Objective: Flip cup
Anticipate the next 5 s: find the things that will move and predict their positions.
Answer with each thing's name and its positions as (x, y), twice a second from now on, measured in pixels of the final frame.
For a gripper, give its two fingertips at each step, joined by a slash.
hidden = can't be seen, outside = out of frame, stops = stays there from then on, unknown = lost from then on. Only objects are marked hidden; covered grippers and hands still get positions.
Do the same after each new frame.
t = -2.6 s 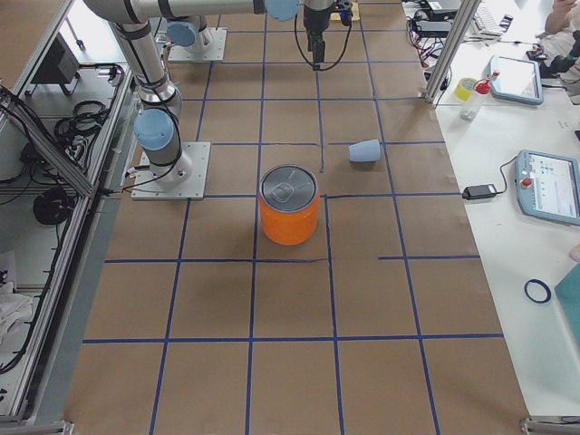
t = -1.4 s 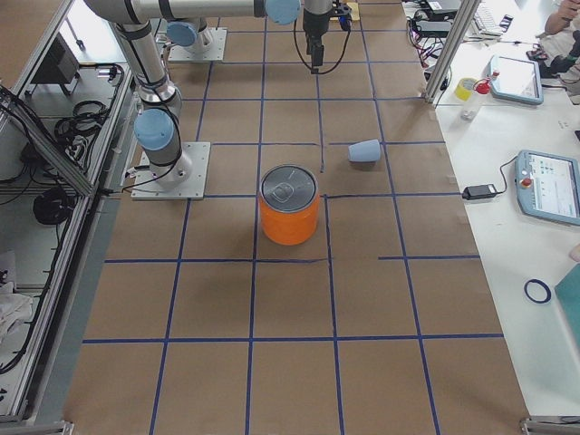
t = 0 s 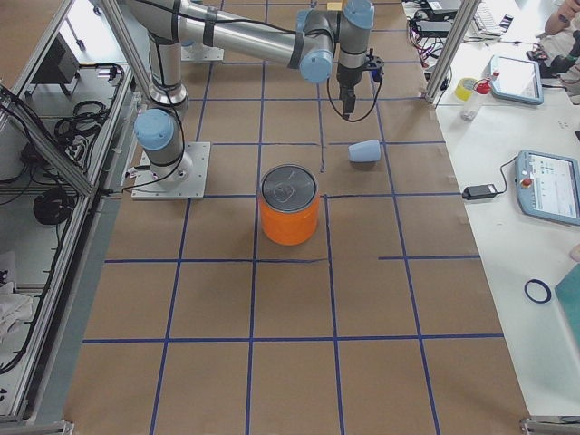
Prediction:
light blue cup: (364, 151) (364, 151) (364, 151) (364, 151) (365, 145) (368, 131) (366, 108) (350, 83) (330, 71) (327, 73) (324, 76)
robot's right gripper: (340, 98)/(344, 116) (358, 122)/(361, 140) (360, 135)/(363, 153) (361, 142)/(363, 160) (361, 150)/(363, 167) (364, 142)/(366, 156) (358, 100)/(368, 110) (336, 77)/(351, 78) (318, 77)/(334, 73) (316, 82)/(331, 77) (315, 85)/(330, 80)

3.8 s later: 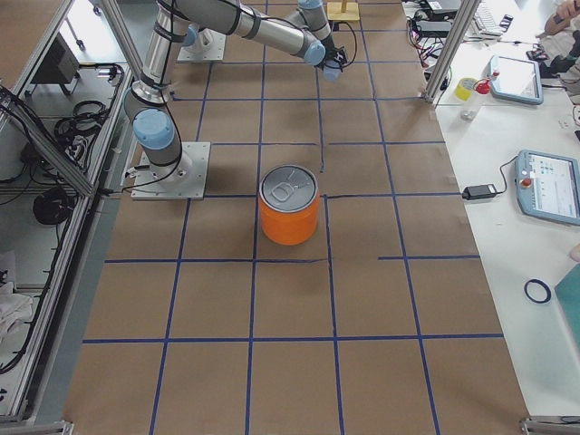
light blue cup: (332, 70) (328, 73) (325, 75) stops
robot's left gripper: outside outside outside outside outside outside outside outside outside outside outside/(317, 8)
robot's right gripper: (322, 74)/(338, 72) (316, 81)/(332, 76) (315, 85)/(330, 80) (314, 84)/(332, 78) (317, 81)/(335, 75) (321, 77)/(340, 69) (329, 73)/(350, 66) (346, 97)/(369, 95) (347, 102)/(368, 111) (331, 82)/(340, 99) (317, 79)/(321, 98)

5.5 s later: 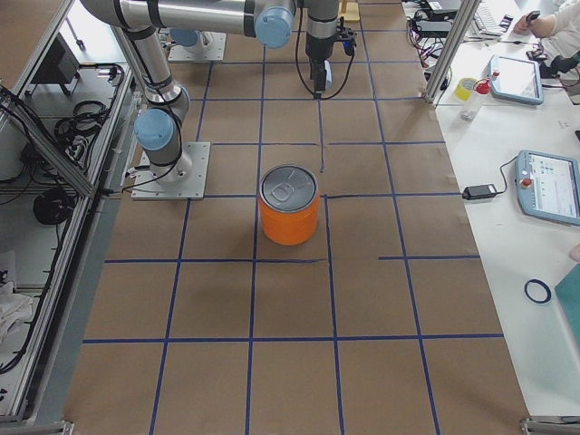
light blue cup: (324, 74) (324, 74) (324, 74) (324, 73) (327, 65) (346, 41) (351, 36) stops
robot's left gripper: (317, 33)/(319, 39) (321, 57)/(323, 59) (320, 64)/(324, 65) (323, 68)/(325, 68) (331, 64)/(332, 64) (348, 41)/(348, 41) (353, 29)/(353, 29) (351, 32)/(351, 33) (353, 15)/(352, 26) outside outside
robot's right gripper: (314, 79)/(316, 97) (311, 68)/(311, 85) stops

